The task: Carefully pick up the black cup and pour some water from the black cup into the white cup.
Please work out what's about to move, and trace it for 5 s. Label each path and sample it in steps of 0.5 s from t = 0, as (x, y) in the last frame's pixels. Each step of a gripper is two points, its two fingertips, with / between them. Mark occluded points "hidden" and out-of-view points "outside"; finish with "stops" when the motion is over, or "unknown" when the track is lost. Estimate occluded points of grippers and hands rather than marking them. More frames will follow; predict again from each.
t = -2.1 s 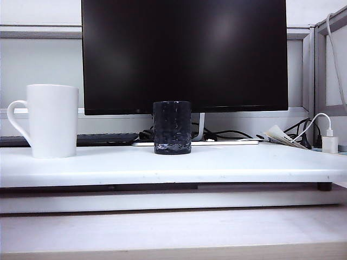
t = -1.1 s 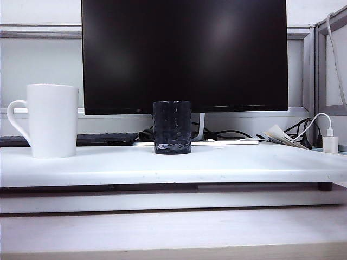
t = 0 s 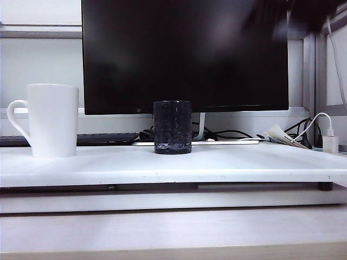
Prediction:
black textured glass cup: (172, 127) (172, 127) (169, 127) (162, 127) (158, 127) (159, 121) (157, 101) (138, 3) (113, 46) (100, 52) (95, 49)
robot's left gripper: (2, 28)/outside (54, 61)/(91, 42) (44, 59)/(86, 47) (42, 68)/(84, 57) (41, 71)/(83, 61) (38, 77)/(81, 67) (32, 68)/(76, 63) (20, 18)/(63, 10) outside/(31, 44) (2, 80)/(44, 71) (7, 79)/(49, 66)
robot's right gripper: (241, 29)/(273, 34) (209, 115)/(236, 117) (182, 117)/(206, 113) (174, 129)/(193, 124) (168, 129)/(179, 127) (171, 126)/(173, 125) (174, 97)/(175, 97) outside (131, 50)/(133, 50) (118, 44)/(120, 43) (113, 30)/(115, 29)

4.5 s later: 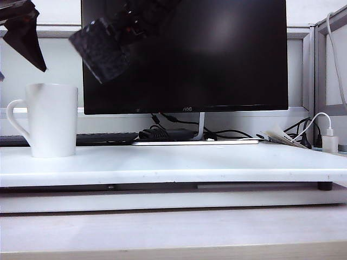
black textured glass cup: (100, 50) (94, 49) (89, 47) (87, 42) (84, 37) (82, 34) (84, 34) (82, 32) (84, 24) (95, 4) hidden
robot's left gripper: (3, 80)/(45, 70) (7, 79)/(49, 66) (6, 80)/(48, 68) (2, 83)/(45, 71) outside/(43, 73) outside/(41, 74) outside/(39, 76) outside/(38, 76) outside/(37, 77) outside/(42, 73) (20, 20)/outside
robot's right gripper: (117, 44)/(119, 43) (112, 31)/(114, 30) (97, 30)/(99, 29) (93, 22)/(94, 19) (87, 13)/(88, 10) (83, 8)/(83, 6) (83, 8)/(84, 5) (79, 5)/(79, 2) outside outside outside

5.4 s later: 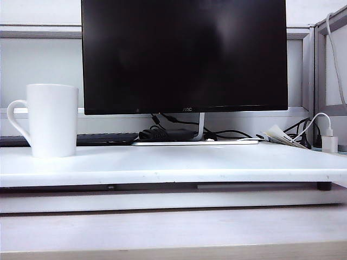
black textured glass cup: hidden (194, 120) (190, 123) (187, 126) (181, 128) stops
robot's left gripper: outside (87, 36)/(118, 12) (98, 49)/(128, 28) (97, 49)/(128, 28) outside outside outside outside/(2, 99) outside outside outside
robot's right gripper: outside (221, 108)/(224, 108) (212, 129)/(214, 130) (204, 123)/(223, 125) (218, 15)/(246, 23) outside outside (343, 109)/outside outside outside outside

